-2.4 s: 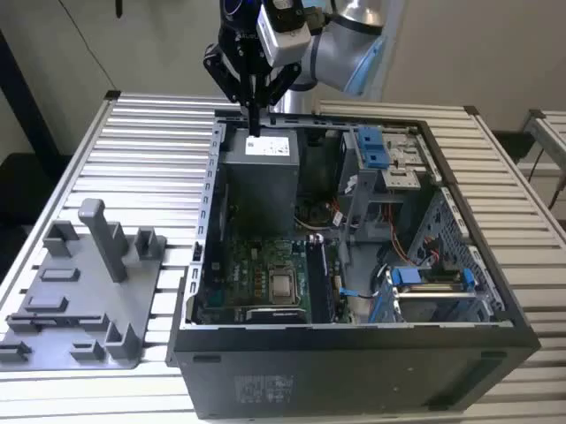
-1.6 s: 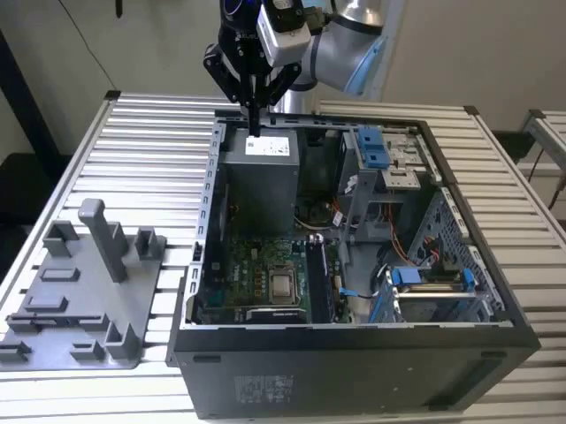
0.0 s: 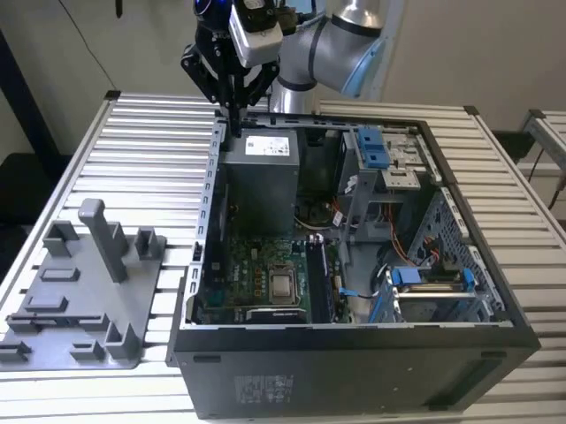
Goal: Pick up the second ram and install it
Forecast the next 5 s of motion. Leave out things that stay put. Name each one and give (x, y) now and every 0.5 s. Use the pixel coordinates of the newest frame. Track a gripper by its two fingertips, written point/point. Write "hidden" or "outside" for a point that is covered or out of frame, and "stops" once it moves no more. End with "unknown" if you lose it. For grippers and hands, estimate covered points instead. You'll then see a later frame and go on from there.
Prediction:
black robot gripper: (234, 136)/(240, 136) (226, 136)/(231, 136) (217, 137)/(222, 137) (205, 138)/(211, 138) (195, 139)/(201, 139) (185, 139)/(191, 140) (176, 141)/(182, 141) (168, 142)/(174, 142) (159, 142)/(165, 143) (150, 144)/(157, 144) (142, 144)/(148, 144)

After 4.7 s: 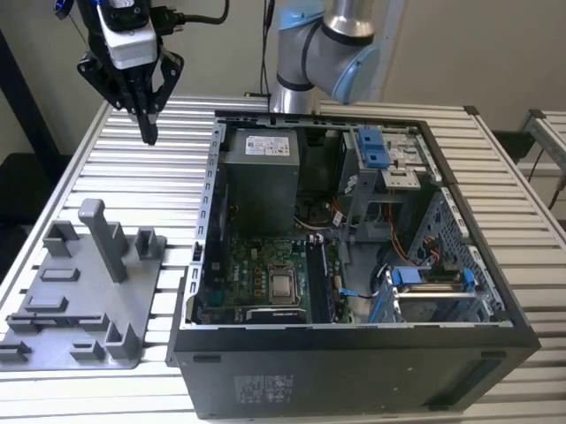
black robot gripper: (147, 144)/(153, 144) (138, 145)/(144, 145) (129, 146)/(136, 146) (120, 146)/(127, 146) (113, 147)/(121, 147) (106, 148)/(113, 148) (98, 149)/(105, 148) (90, 150)/(97, 149) (82, 151)/(89, 150) (74, 152)/(81, 151) (65, 154)/(72, 153)

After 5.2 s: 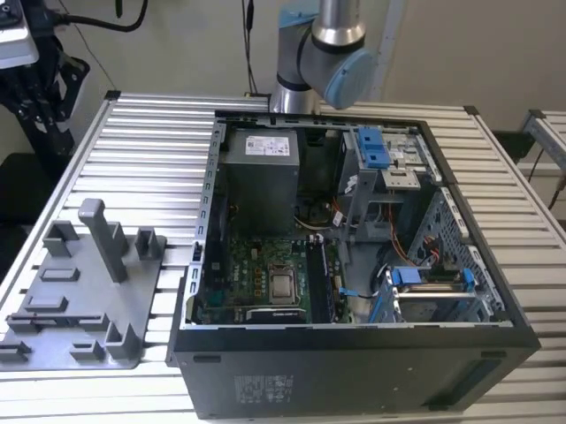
black robot gripper: (61, 155)/(68, 154) (55, 156)/(62, 155) (50, 157)/(57, 157) (44, 159)/(51, 158) (39, 160)/(46, 159) (33, 167)/(40, 166) (27, 177)/(34, 175) (21, 186)/(28, 185) (15, 197)/(23, 196) (11, 208)/(18, 207) (9, 212)/(16, 210)

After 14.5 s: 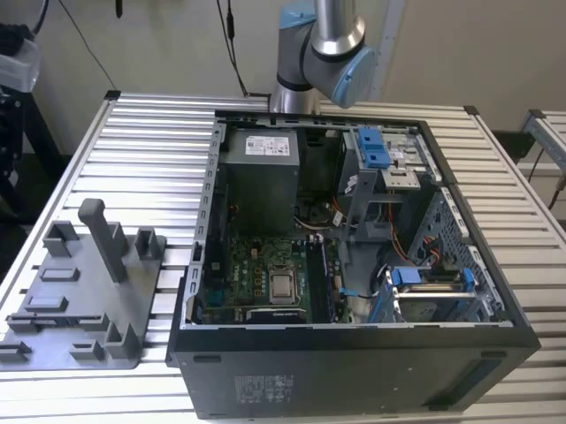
black robot gripper: (16, 216)/(19, 211) (17, 216)/(20, 211) (17, 216)/(21, 211) (17, 217)/(22, 212) (15, 221)/(23, 209) (11, 226)/(27, 204) (10, 230)/(29, 203) (11, 234)/(32, 207) (15, 242)/(35, 214) (18, 248)/(38, 221) (21, 252)/(40, 226)

